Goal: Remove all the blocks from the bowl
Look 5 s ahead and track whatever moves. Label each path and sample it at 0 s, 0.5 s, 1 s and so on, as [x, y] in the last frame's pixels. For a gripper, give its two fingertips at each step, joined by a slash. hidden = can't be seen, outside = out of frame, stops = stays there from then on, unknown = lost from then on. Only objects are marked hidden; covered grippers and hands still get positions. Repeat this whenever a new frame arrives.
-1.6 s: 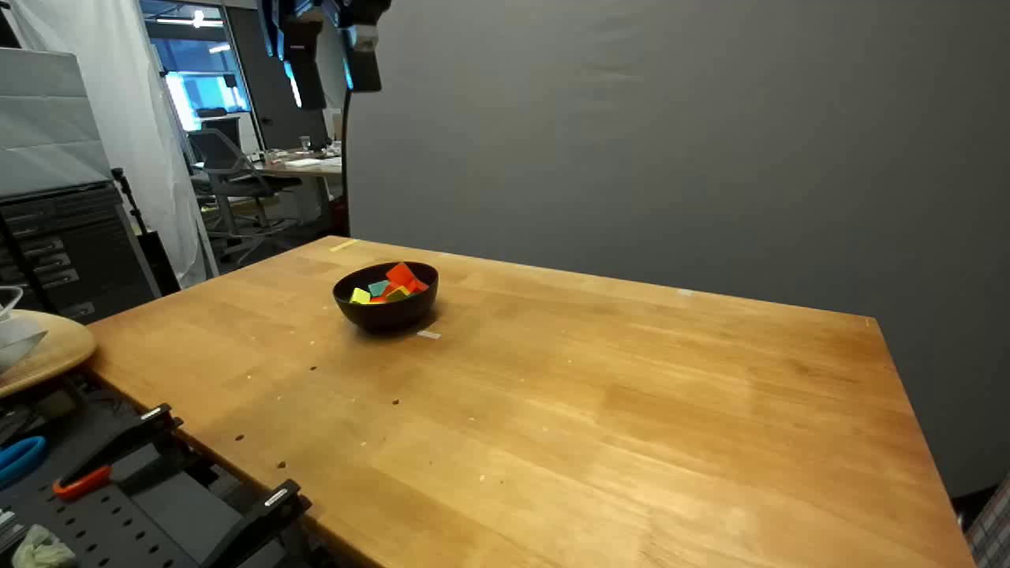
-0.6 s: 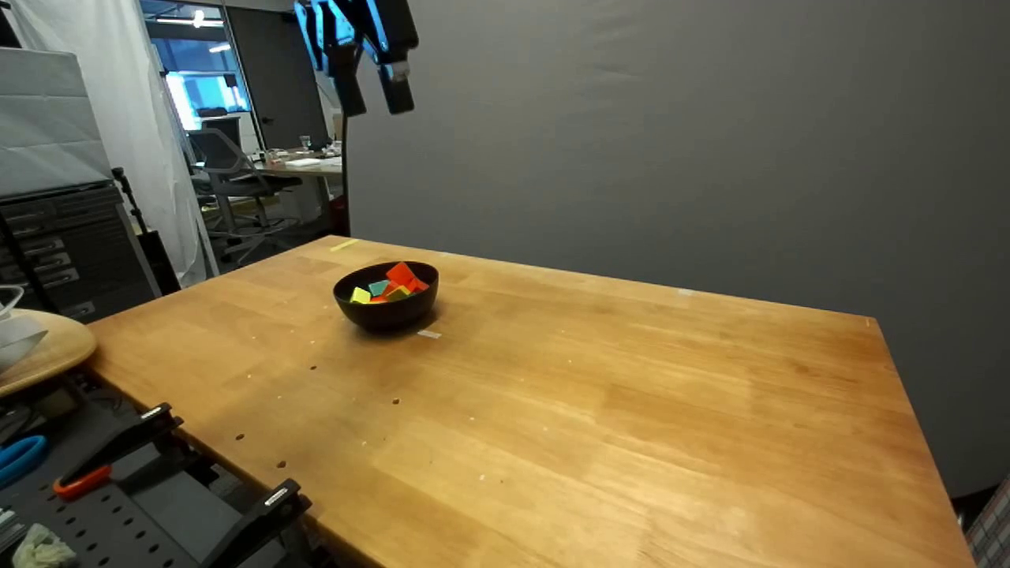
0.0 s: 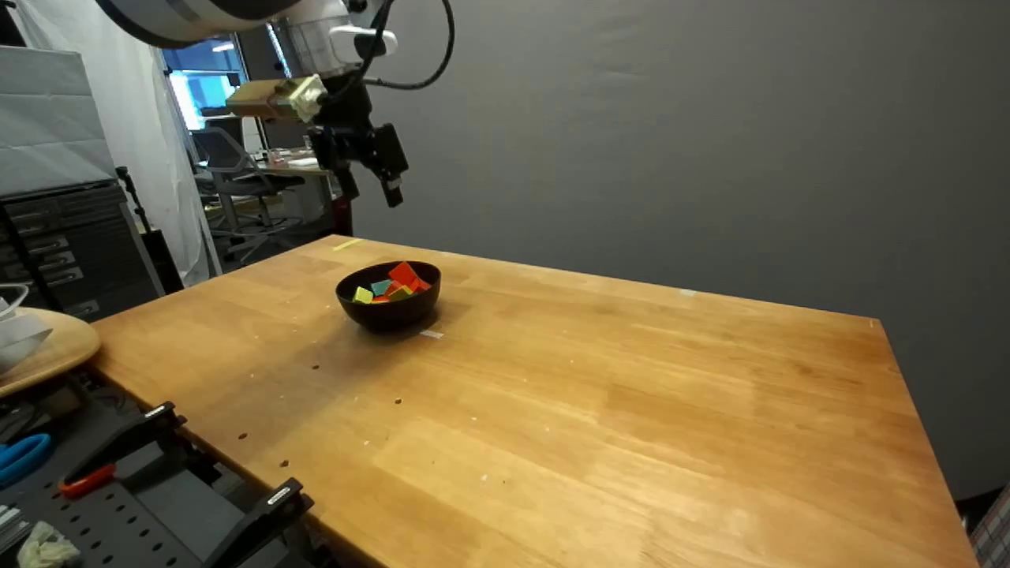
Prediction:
small orange block: [391, 290] [391, 290] [391, 290] [391, 290] [391, 290] [392, 291] [393, 288] [374, 251] [323, 229] [256, 269] [221, 317]
green cube: [399, 298] [399, 298] [399, 298] [399, 298] [399, 298] [400, 298] [402, 297] [385, 265] [338, 242] [273, 279] [253, 317]
gripper: [396, 203]/[354, 198] [392, 224]/[352, 216] [388, 266]/[349, 254] [394, 295]/[356, 282] [409, 296]/[372, 283] [418, 300]/[384, 290] [416, 306]/[391, 298] [409, 265]/[384, 258] [332, 223]/[303, 220] [255, 268]/[222, 267] [258, 302]/[216, 300]

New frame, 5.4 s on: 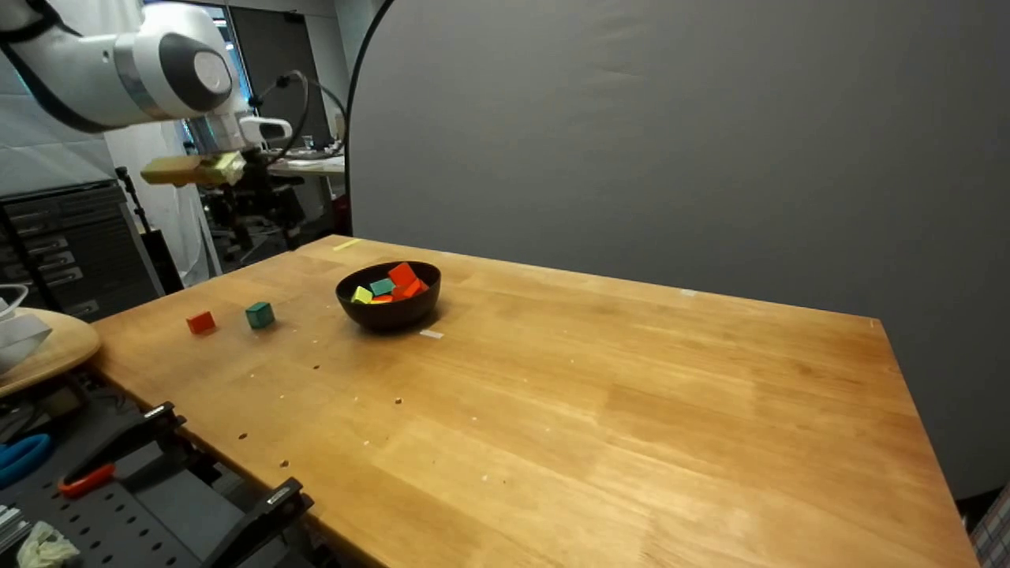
gripper: [290, 252]/[246, 253] [333, 213]/[290, 218] [376, 258]/[339, 253] [422, 269]/[388, 261] [426, 290]/[395, 280] [420, 304]/[399, 296] [417, 282]/[404, 278] [413, 240]/[409, 239] [412, 254]/[390, 249] [420, 274]/[393, 266] [433, 289]/[409, 280]

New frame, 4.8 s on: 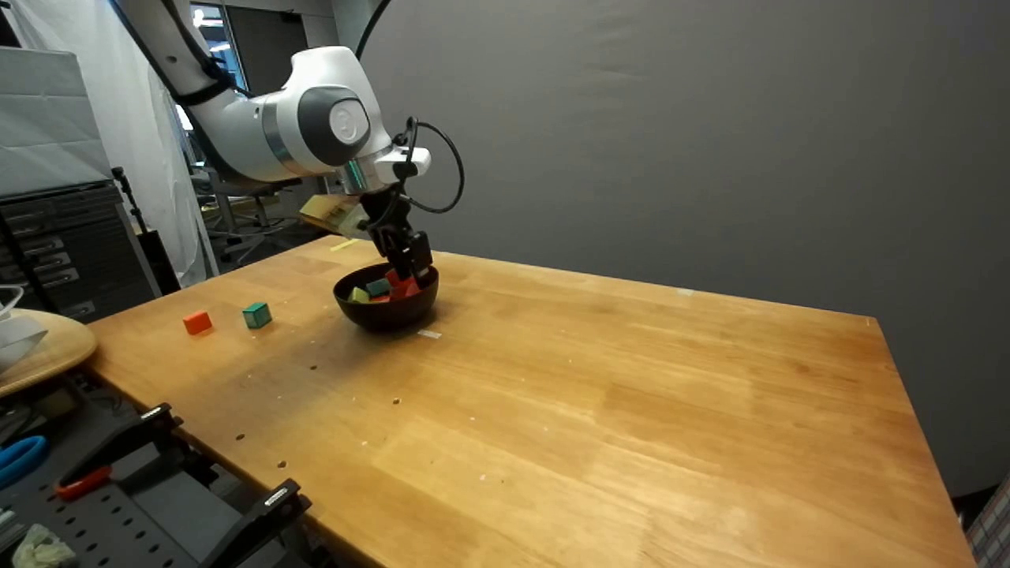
large red block: [412, 289] [415, 287] [417, 287] [421, 286] [423, 286] [423, 286] [422, 286] [421, 287] [420, 287] [421, 257] [458, 266]
gripper: [426, 287]/[407, 279] [437, 294]/[412, 284] [433, 295]/[415, 287] [428, 278]/[410, 271] [418, 256]/[400, 248] [419, 273]/[392, 258] [435, 284]/[422, 274] [444, 288]/[423, 271] [439, 297]/[430, 289] [436, 268]/[425, 261] [508, 242]/[495, 239]

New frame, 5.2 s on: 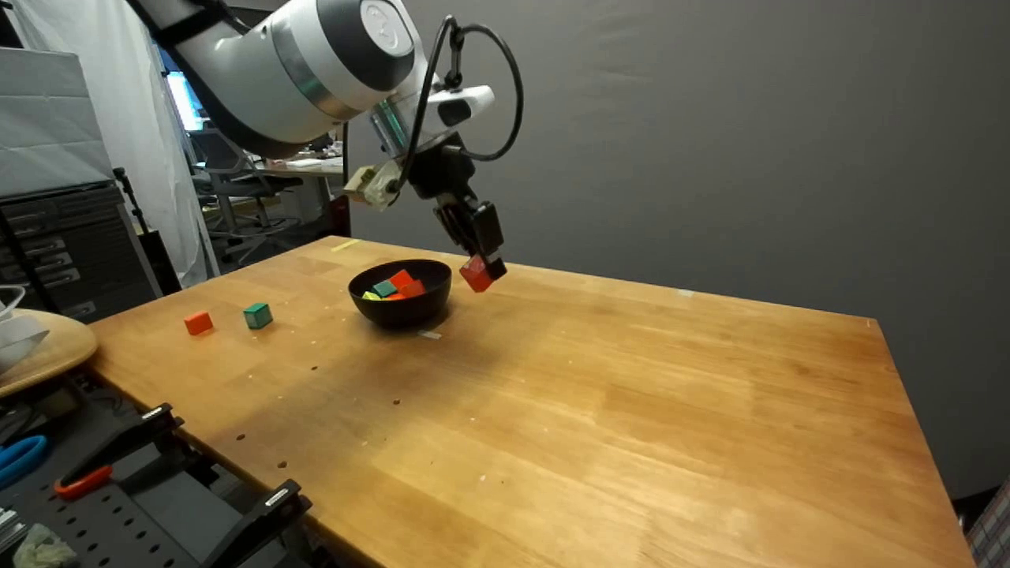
large red block: [477, 273] [428, 355] stops
gripper: [501, 274]/[489, 270] [446, 350]/[435, 340] [461, 287]/[432, 277] [406, 238]/[375, 229] [392, 259]/[360, 246] [416, 274]/[388, 263] [419, 285]/[393, 275] [424, 299]/[400, 290] [425, 294]/[404, 287] [423, 281]/[412, 277] [430, 269]/[424, 267]

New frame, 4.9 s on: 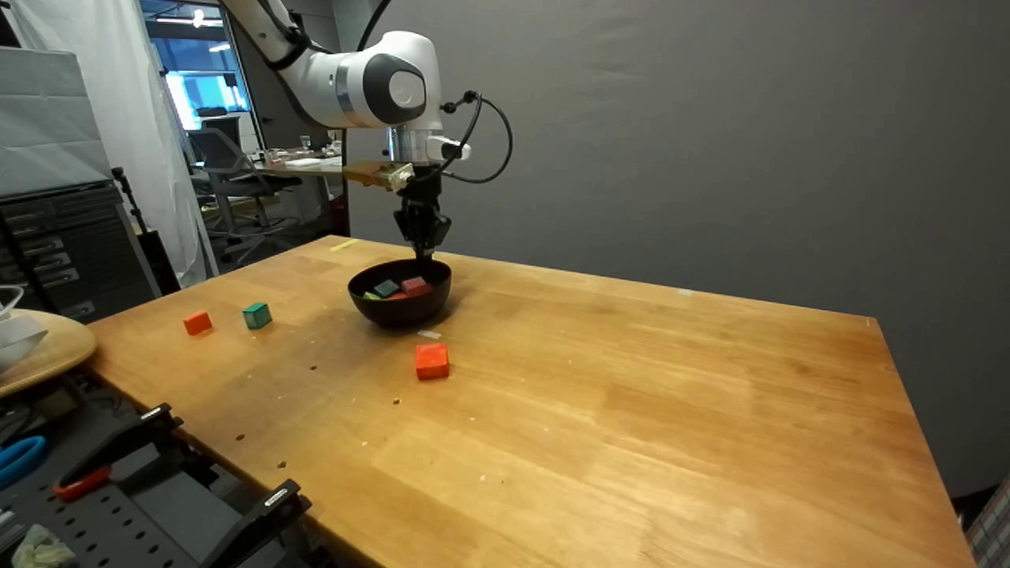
red block: [413, 286] [413, 286] [413, 286] [413, 286] [412, 269] [409, 239] [406, 209] [399, 220] [390, 248] [387, 259] [387, 259]
gripper: [428, 268]/[426, 268] [434, 272]/[415, 266] [428, 280]/[423, 279] [434, 289]/[412, 282] [432, 296]/[405, 289] [420, 294]/[409, 292] [427, 221]/[414, 222] [383, 224]/[370, 225] [381, 254]/[363, 254] [404, 215]/[363, 216] [420, 228]/[376, 226]

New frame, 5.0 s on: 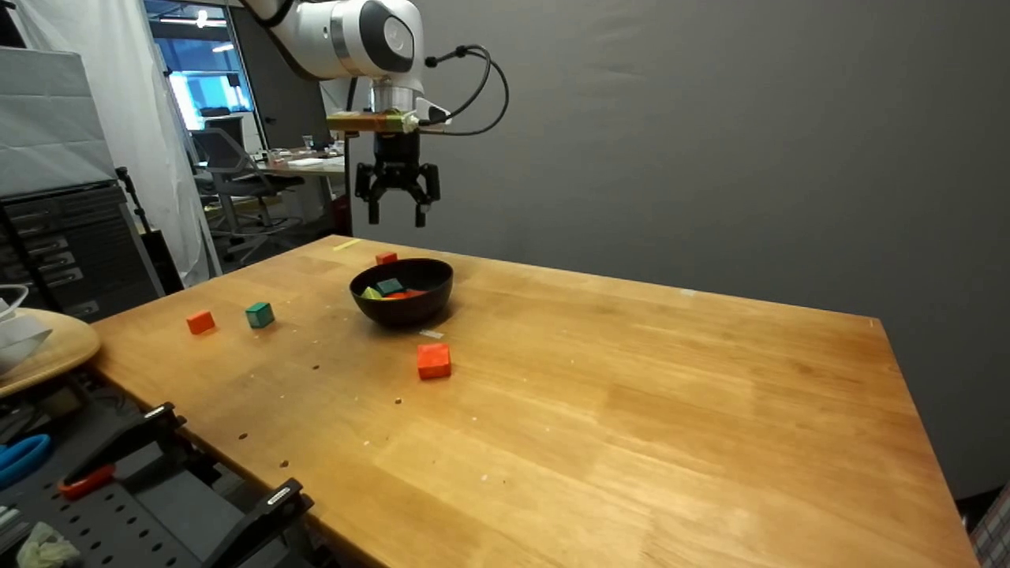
teal block: [390, 287] [390, 287] [390, 287] [395, 286] [429, 253] [487, 235] [503, 258] [509, 290] [513, 309] stops
gripper: [420, 228]/[376, 226] [418, 275]/[377, 270] [414, 296]/[378, 291] [407, 299]/[390, 297] [434, 262]/[421, 260] [499, 227]/[486, 225] [499, 283]/[488, 279] [498, 289]/[475, 278] [450, 236]/[420, 229] [409, 265]/[376, 257] [414, 293]/[382, 284]

